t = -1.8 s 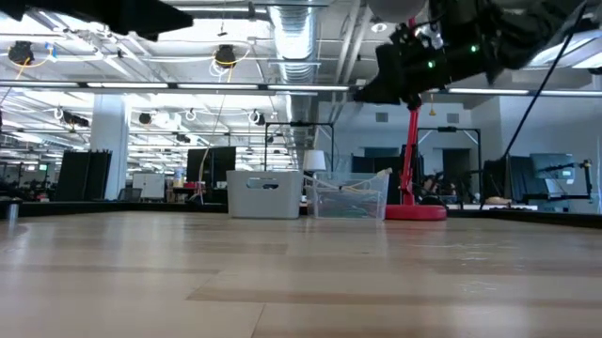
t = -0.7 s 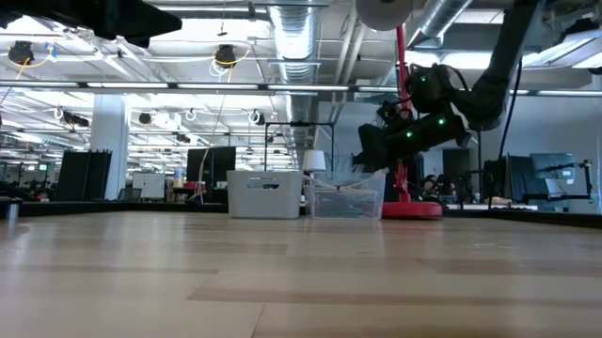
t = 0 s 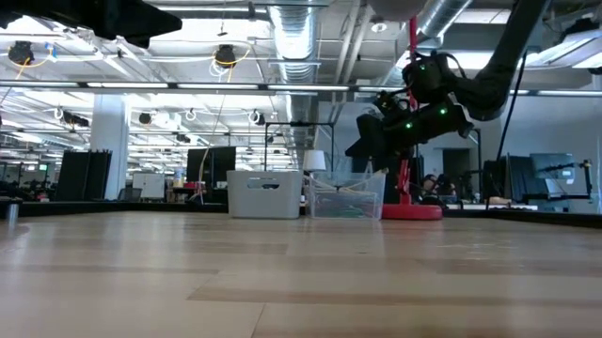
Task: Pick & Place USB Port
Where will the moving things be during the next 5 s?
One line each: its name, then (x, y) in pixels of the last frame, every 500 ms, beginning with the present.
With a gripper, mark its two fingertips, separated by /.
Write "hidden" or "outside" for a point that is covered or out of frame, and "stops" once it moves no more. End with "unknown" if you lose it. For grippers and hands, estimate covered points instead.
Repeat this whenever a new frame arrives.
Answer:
white USB cable in clear bag: (357, 178) (350, 176) (340, 169) (336, 158) (333, 150) (329, 160) (326, 174) stops
robot's left gripper: (179, 25)/(178, 24) (179, 25)/(178, 24) (179, 25)/(178, 24) (179, 26)/(178, 25) (179, 27)/(178, 27) (179, 28)/(177, 27) (178, 29)/(177, 28) (178, 30)/(177, 29) (150, 13)/(150, 13) (131, 4)/(131, 4) (124, 7)/(124, 7)
robot's right gripper: (345, 154)/(353, 156) (335, 145)/(345, 147) (317, 140)/(330, 142) (324, 145)/(335, 146) (319, 118)/(330, 120) (322, 108)/(331, 111) (336, 118)/(343, 121) (326, 99)/(325, 102) (327, 86)/(326, 86) (376, 40)/(376, 40) (432, 23)/(432, 23)

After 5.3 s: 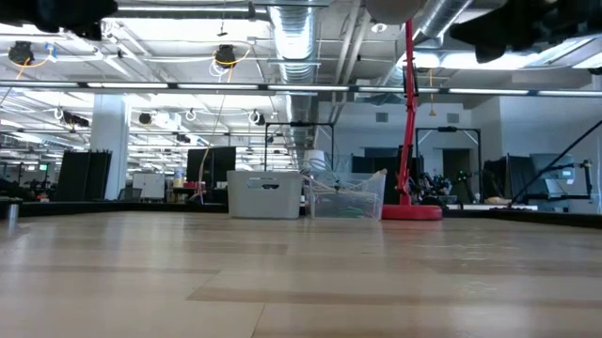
robot's left gripper: (116, 8)/(116, 8) (120, 8)/(120, 8) (125, 21)/(125, 21) (114, 31)/(114, 31) (77, 34)/(77, 34) (107, 46)/(107, 46) (122, 58)/(121, 58) (142, 75)/(141, 75) (140, 74)/(140, 74) (141, 89)/(141, 89) (150, 77)/(149, 77)
robot's right gripper: (448, 32)/(448, 32) (472, 41)/(472, 41) (482, 43)/(482, 43) (486, 53)/(486, 53) (499, 63)/(499, 63) (500, 68)/(500, 68) (498, 71)/(498, 71) (490, 71)/(490, 71) (486, 87)/(486, 87) (481, 87)/(481, 87) (479, 84)/(479, 84)

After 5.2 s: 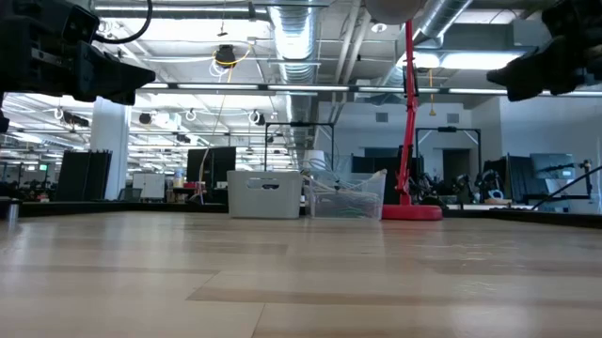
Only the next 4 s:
robot's right gripper: (486, 79)/(486, 79) (482, 92)/(482, 92) (474, 98)/(474, 98) stops

